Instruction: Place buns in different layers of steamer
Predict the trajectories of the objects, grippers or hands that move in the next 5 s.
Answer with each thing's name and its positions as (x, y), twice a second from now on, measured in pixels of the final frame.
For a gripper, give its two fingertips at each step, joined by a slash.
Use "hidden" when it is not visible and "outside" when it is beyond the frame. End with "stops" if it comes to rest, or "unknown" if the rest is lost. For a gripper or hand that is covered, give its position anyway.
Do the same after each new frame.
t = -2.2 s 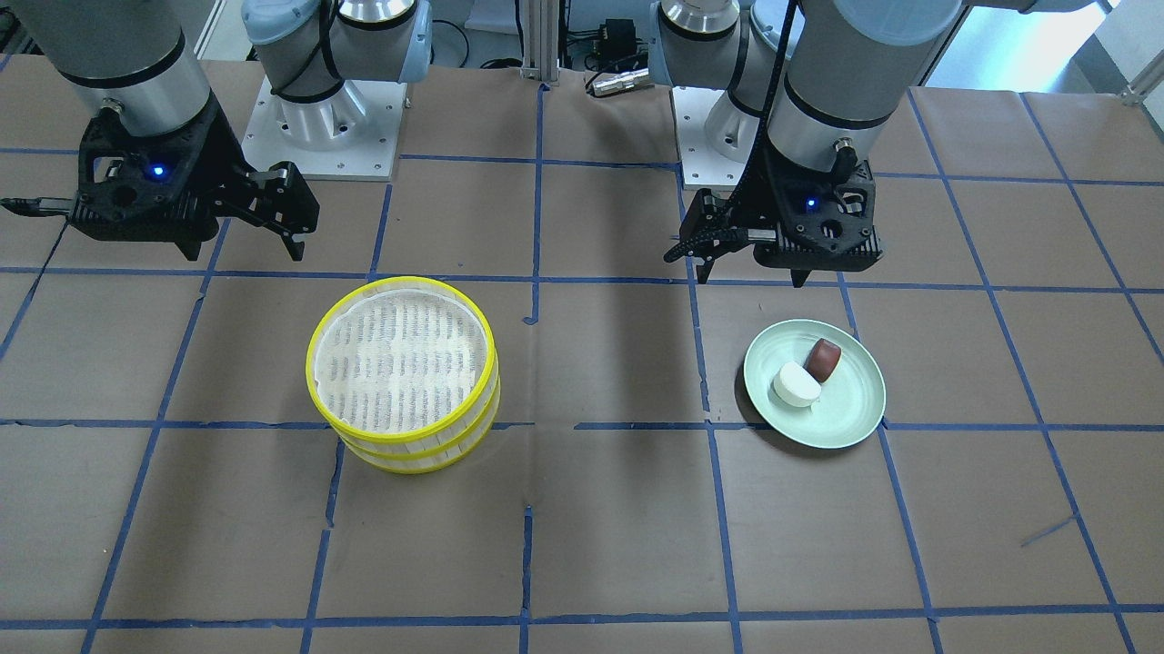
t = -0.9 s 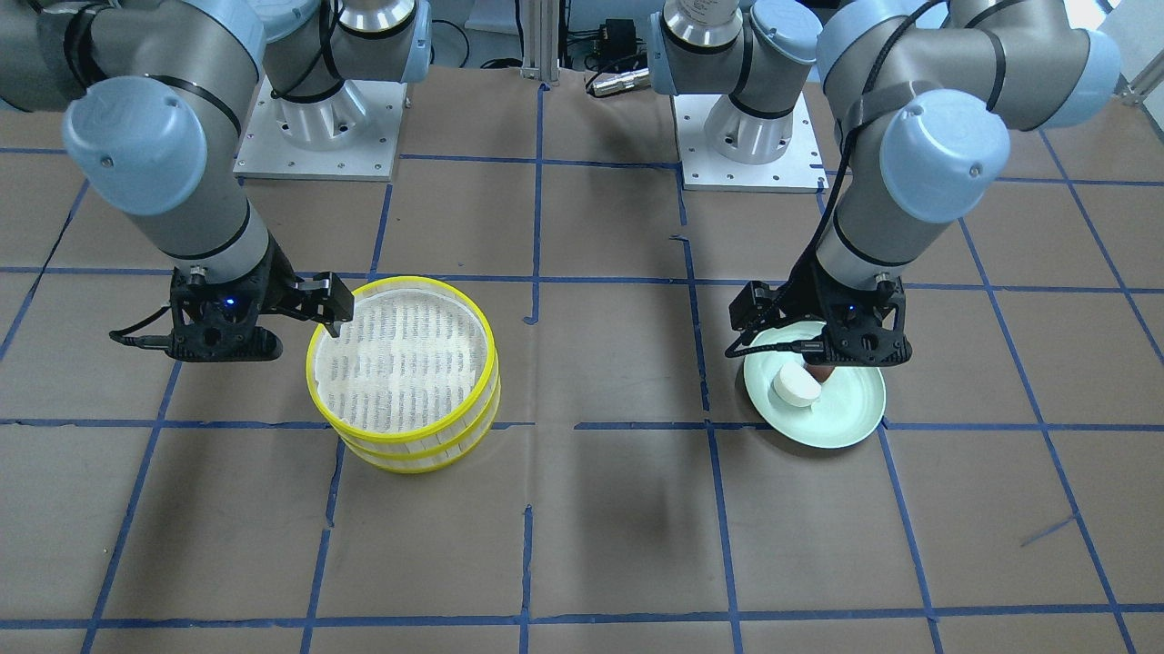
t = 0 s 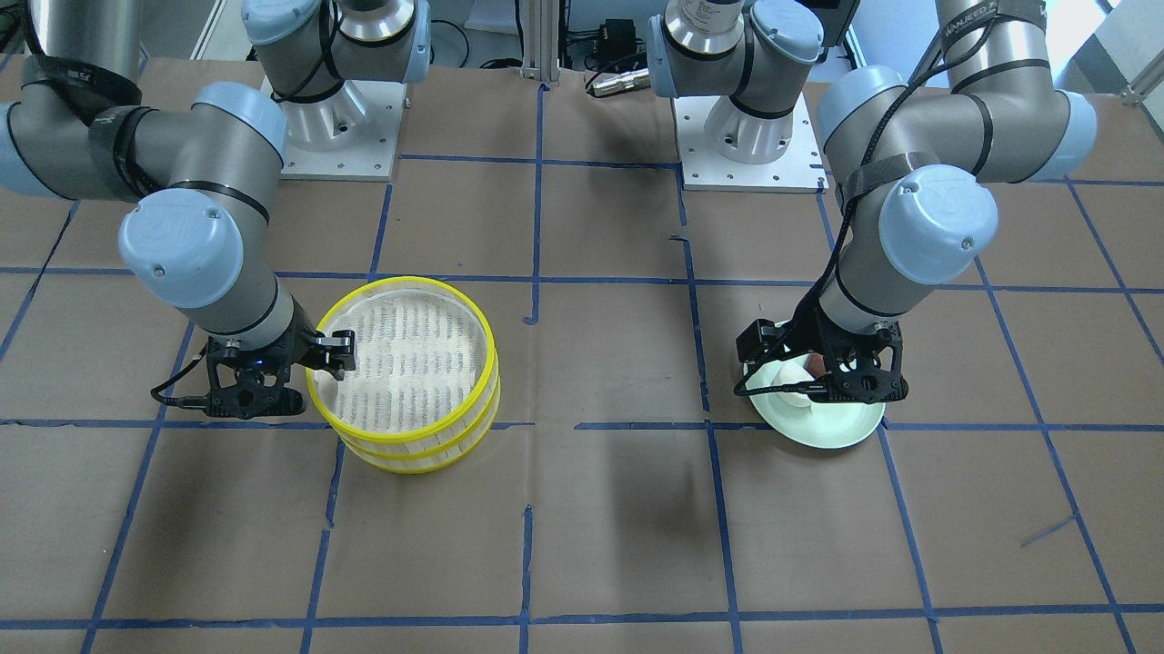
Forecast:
yellow-rimmed steamer layer: (402, 365) (403, 365) (382, 361) (361, 358) (327, 345) (287, 327) (283, 324) (280, 314) (273, 310) (273, 308) (284, 313)
white bun: (795, 383) (795, 383) (795, 383) (795, 383) hidden hidden hidden hidden (606, 405) hidden hidden
robot's left gripper: (821, 364)/(751, 366) (822, 365)/(752, 366) (822, 365)/(752, 367) (830, 375)/(766, 375) (826, 392)/(773, 392) (821, 392)/(784, 393) (816, 398)/(807, 399) (768, 414)/(762, 414) (578, 399)/(571, 400) (484, 390)/(473, 391) (521, 388)/(460, 395)
robot's right gripper: (339, 370)/(285, 371) (322, 372)/(308, 373) (319, 370)/(312, 370) (292, 360)/(284, 360) (204, 332)/(195, 332) (184, 325)/(175, 325) (180, 322)/(171, 323) (176, 313)/(168, 314) (169, 310)/(161, 311) stops

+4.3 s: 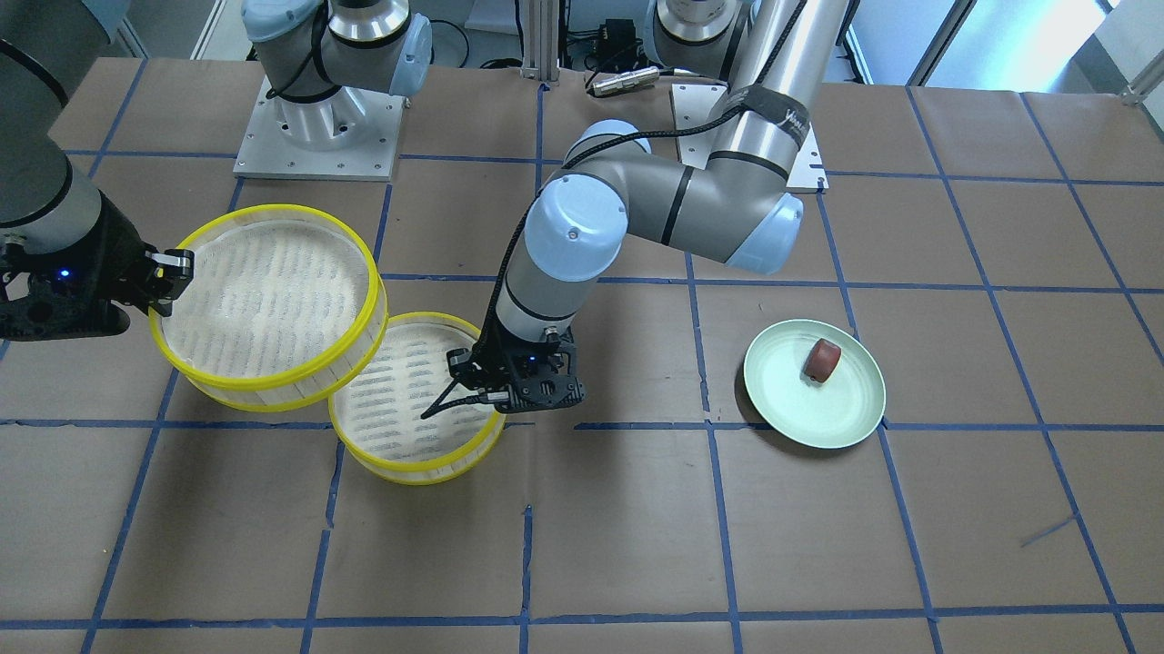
yellow-rimmed steamer layer: (269, 307) (280, 311) (292, 315) (322, 328) (381, 353) (401, 364) (402, 369) (403, 370) stops
brown bun: (822, 360) (822, 360) (822, 360) (822, 360) hidden hidden hidden hidden hidden (722, 287) (718, 287)
robot's left gripper: (497, 395)/(489, 396) (502, 385)/(454, 390) (616, 410)/(549, 423) (782, 407)/(717, 409) (835, 375)/(780, 371) (834, 370)/(788, 366) (818, 369)/(810, 368) (832, 361)/(825, 360) (788, 319)/(781, 318) (731, 291)/(722, 290) (723, 288)/(714, 288)
robot's right gripper: (165, 308)/(156, 308) (164, 308)/(155, 308) (173, 309)/(165, 310) (237, 319)/(229, 320) (302, 348)/(295, 348) (311, 358)/(304, 358) (313, 360)/(306, 360) stops

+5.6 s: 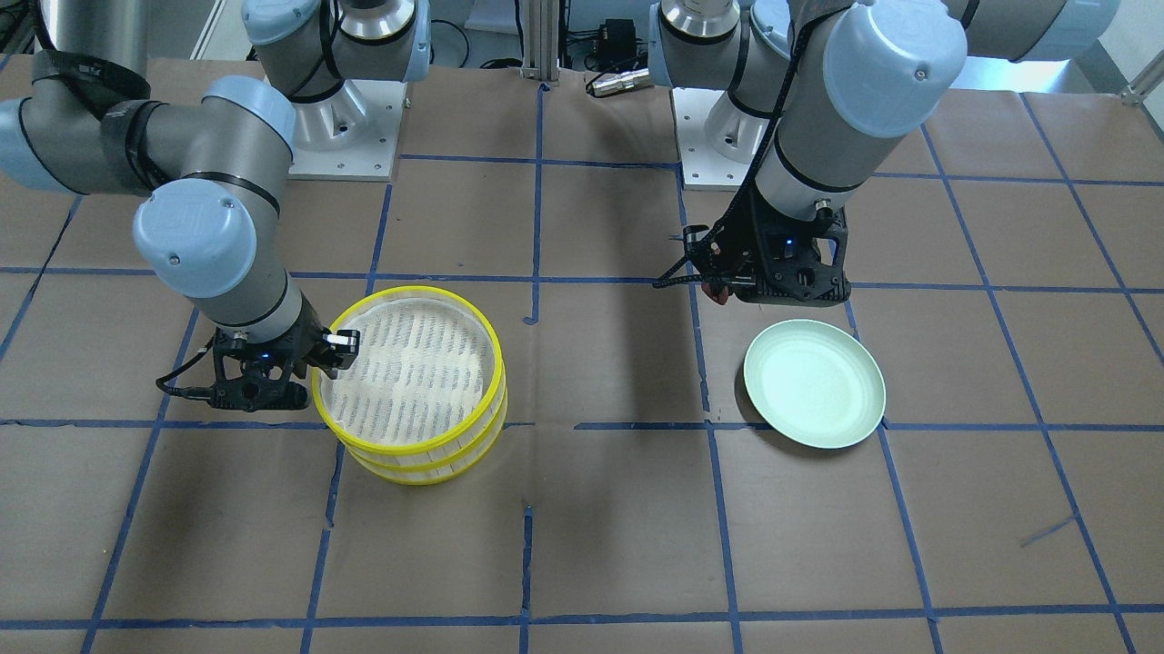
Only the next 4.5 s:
brown bun: (718, 287) (665, 302) (553, 328) (455, 353) (455, 372) (453, 383) stops
robot's left gripper: (723, 288)/(714, 288) (686, 290)/(678, 290) (530, 341)/(522, 342) (458, 350)/(447, 351) (483, 355)/(447, 362) (560, 344)/(487, 358) (737, 280)/(654, 281) (807, 223)/(723, 214) (817, 224)/(731, 215) (819, 232)/(732, 223)
robot's right gripper: (327, 369)/(307, 369) (337, 370)/(262, 370) (271, 311)/(184, 307) (250, 228)/(156, 221) (258, 206)/(162, 200) (264, 204)/(169, 198) (266, 209)/(171, 204) stops

